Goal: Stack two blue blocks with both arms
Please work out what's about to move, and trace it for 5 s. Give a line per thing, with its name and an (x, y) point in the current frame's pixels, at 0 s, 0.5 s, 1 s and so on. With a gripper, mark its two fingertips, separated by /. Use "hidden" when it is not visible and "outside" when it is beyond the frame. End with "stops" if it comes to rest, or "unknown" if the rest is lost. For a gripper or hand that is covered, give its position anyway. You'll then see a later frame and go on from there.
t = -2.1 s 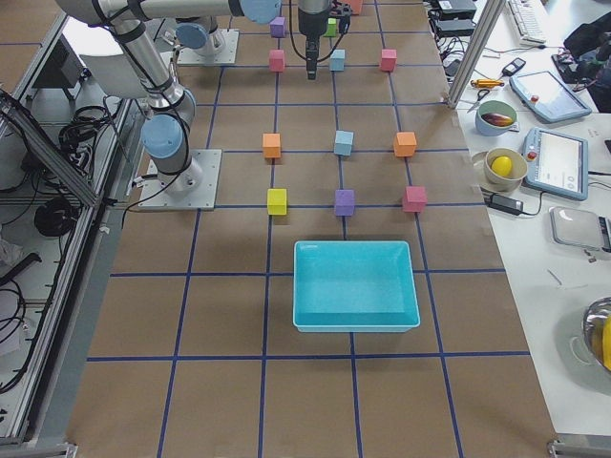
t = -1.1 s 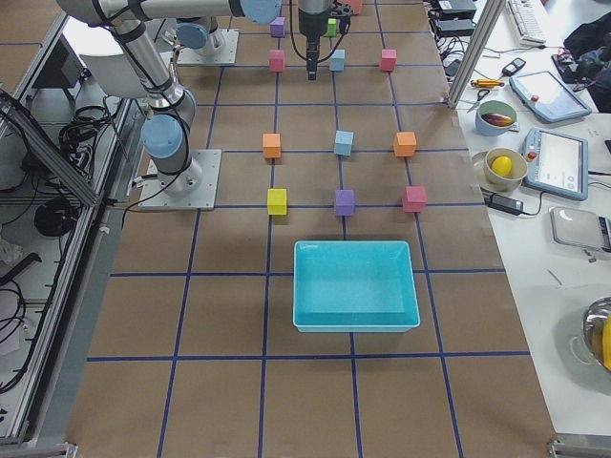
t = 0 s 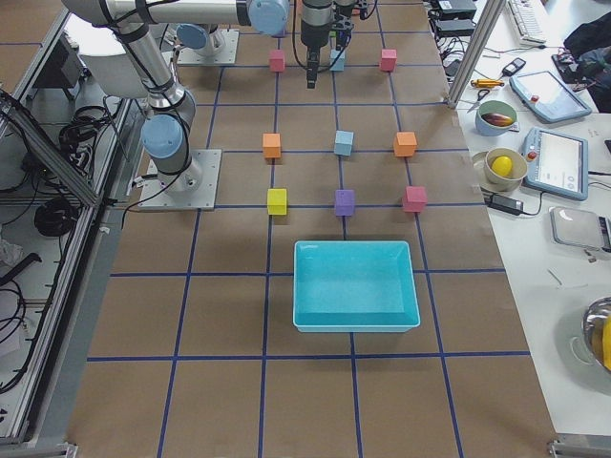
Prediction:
light blue block: (344, 143) (344, 143) (344, 143) (344, 143) (343, 143) (342, 138) (332, 112) (311, 102) (303, 98) stops
light blue block: (337, 60) hidden hidden hidden (338, 60) (339, 60) hidden (340, 58) (339, 55) (339, 50) (338, 45)
left gripper: (311, 89)/(311, 81) (335, 113)/(335, 104) (345, 133)/(345, 123) (348, 147)/(348, 135) (345, 151)/(345, 139) (344, 146)/(344, 135) (334, 119)/(334, 109) (314, 108)/(314, 98) (305, 103)/(305, 94) stops
right gripper: (339, 51)/(339, 44) (340, 49)/(340, 42) (338, 52)/(338, 45) (336, 58)/(336, 51) (336, 64)/(336, 57) (337, 65)/(337, 57) (338, 65)/(338, 57) (339, 63)/(339, 56) (338, 60)/(338, 52) (337, 55)/(337, 47) (336, 50)/(336, 42)

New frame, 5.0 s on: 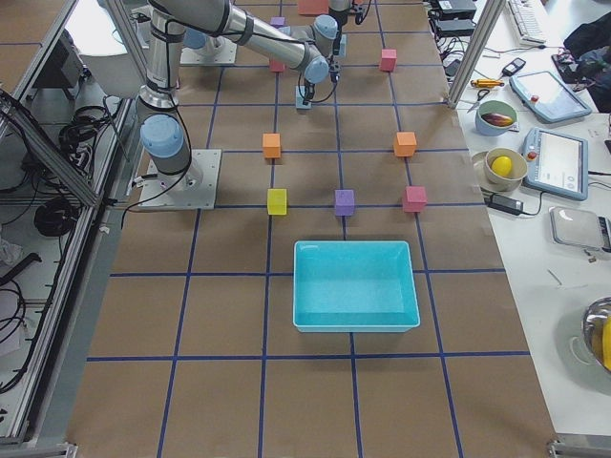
light blue block: (338, 45) hidden hidden hidden hidden hidden (304, 81) stops
left gripper: (305, 104)/(305, 94) (315, 103)/(315, 94) (320, 103)/(320, 93) (316, 102)/(316, 93) (311, 101)/(311, 93) (312, 95)/(312, 87) (314, 89)/(314, 82) stops
right gripper: (336, 50)/(336, 42) (325, 50)/(325, 42) (317, 52)/(317, 45) (312, 62)/(312, 54) (308, 71)/(308, 63) (305, 82)/(305, 73) (303, 90)/(303, 79) (303, 91)/(303, 80) (302, 92)/(302, 81) (305, 89)/(305, 78) (308, 82)/(308, 72)

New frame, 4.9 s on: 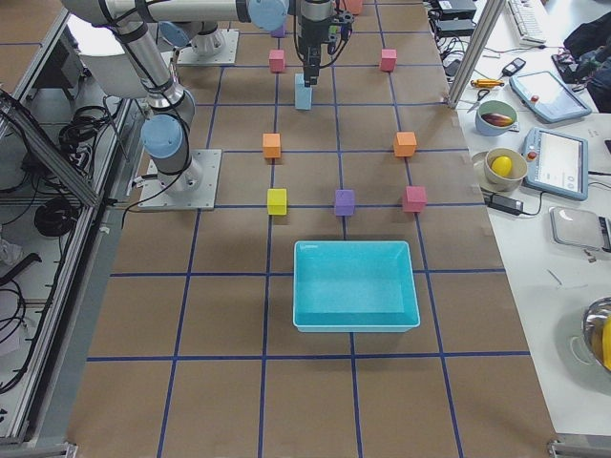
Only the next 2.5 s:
right gripper: (307, 86)/(307, 75) (310, 72)/(310, 63) (313, 57)/(313, 51) stops

